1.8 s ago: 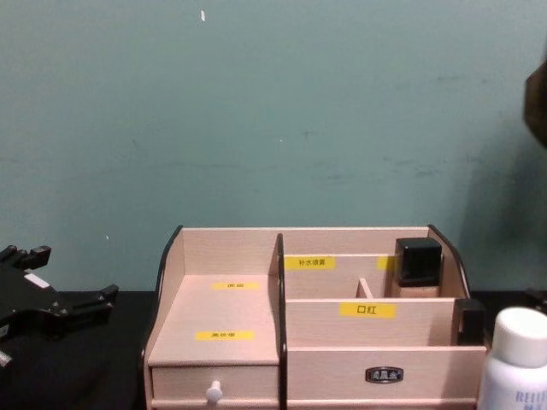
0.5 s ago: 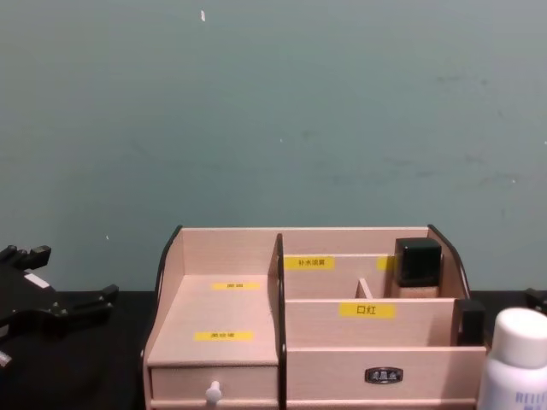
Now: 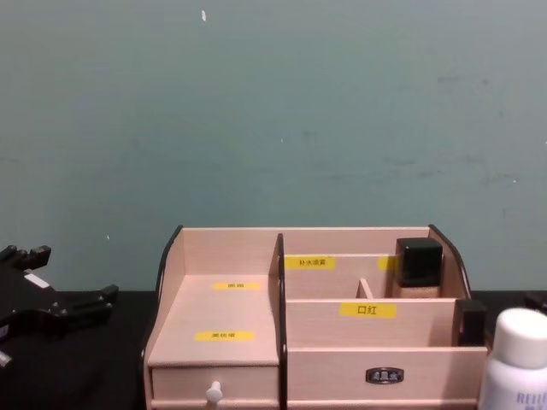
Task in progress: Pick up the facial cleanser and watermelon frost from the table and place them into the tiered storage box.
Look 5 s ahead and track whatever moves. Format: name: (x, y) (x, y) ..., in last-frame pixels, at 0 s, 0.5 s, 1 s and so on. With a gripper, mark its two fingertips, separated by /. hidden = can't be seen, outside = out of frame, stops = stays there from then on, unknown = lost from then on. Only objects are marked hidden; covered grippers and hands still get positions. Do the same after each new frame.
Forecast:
robot's right gripper: (531, 297)/outside outside outside outside outside outside (512, 401)/outside (495, 374)/outside (485, 379)/(540, 339) (479, 387)/(534, 346) (480, 385)/(531, 347)

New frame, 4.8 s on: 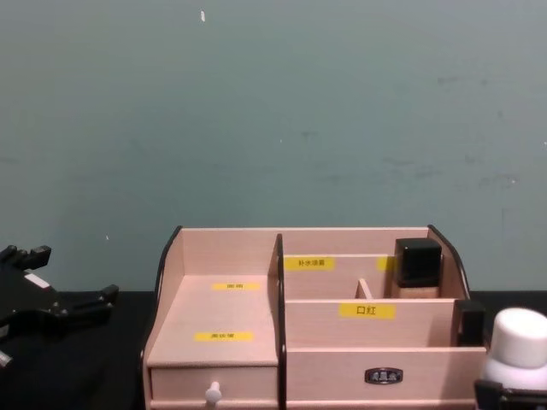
white spray bottle: (510, 405) (512, 403) (513, 401) (508, 375) (500, 344) (471, 278) (414, 218) (374, 203) (348, 207) (341, 214) (337, 235)
robot's right gripper: (479, 387)/(534, 346) (487, 378)/(524, 351) (489, 376)/(522, 352) (492, 364)/(525, 342) (483, 328)/(516, 304) (447, 247)/(482, 225) (384, 174)/(421, 156) (344, 177)/(380, 160) (321, 178)/(356, 162) (318, 186)/(352, 170) (316, 207)/(349, 191)

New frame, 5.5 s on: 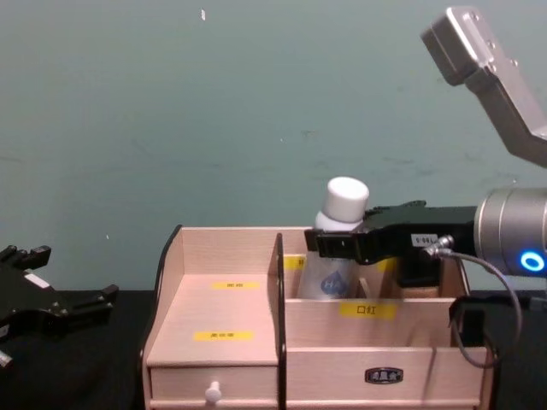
white spray bottle: (330, 259) (324, 263) (318, 267) stops
robot's right gripper: (311, 232)/(344, 216) (311, 243)/(344, 226) (303, 249)/(352, 224) (313, 215)/(368, 187) (384, 232)/(440, 196) (460, 360)/(516, 304) outside/(514, 400) outside outside outside outside

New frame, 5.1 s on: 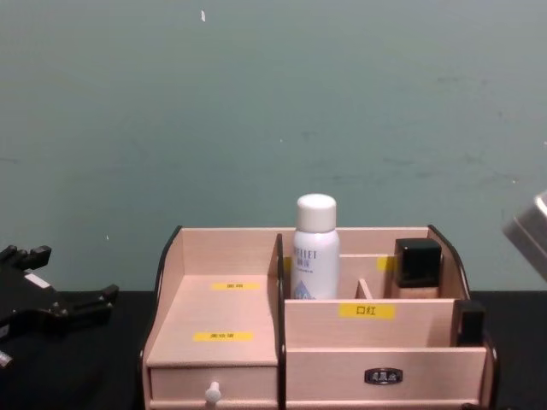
clear jar with blue lid: hidden hidden hidden hidden (379, 408) (315, 364) (268, 330) (238, 304) (238, 298) (229, 301) (227, 302)
robot's right gripper: outside outside outside outside outside/(410, 397) (311, 350)/(353, 311) (223, 303)/(270, 270) (223, 281)/(268, 256) (221, 276)/(265, 253) (210, 281)/(255, 258) (210, 281)/(255, 256)

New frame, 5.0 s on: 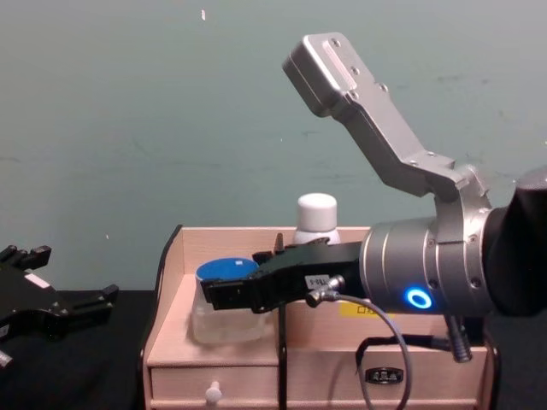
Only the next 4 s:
robot's right gripper: (210, 281)/(255, 256) (203, 267)/(269, 235) (241, 168)/(318, 133) (400, 108)/(488, 74) (492, 184)/outside (490, 268)/outside stops

